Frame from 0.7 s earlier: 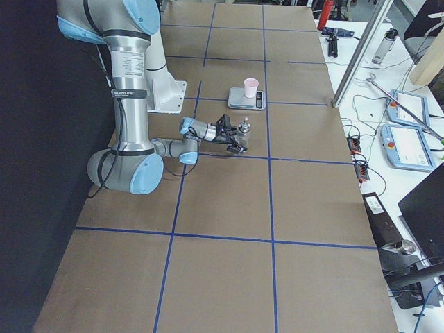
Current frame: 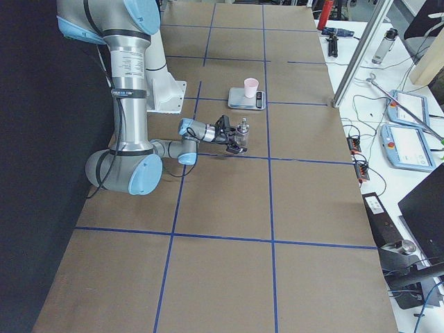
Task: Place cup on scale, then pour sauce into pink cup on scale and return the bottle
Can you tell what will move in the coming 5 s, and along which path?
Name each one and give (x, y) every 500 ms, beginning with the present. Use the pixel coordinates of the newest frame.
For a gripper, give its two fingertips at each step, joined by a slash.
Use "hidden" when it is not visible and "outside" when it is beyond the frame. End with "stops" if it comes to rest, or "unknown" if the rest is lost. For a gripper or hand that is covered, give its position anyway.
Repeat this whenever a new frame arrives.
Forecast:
robot's right gripper: (245, 137)/(247, 150) (239, 136)/(242, 150) (233, 137)/(236, 151) (225, 145)/(228, 160) (224, 157)/(228, 174) (241, 176)/(245, 194) (250, 196)/(253, 218) (243, 204)/(243, 228) (230, 207)/(229, 231) (224, 215)/(222, 240) (222, 218)/(220, 243)

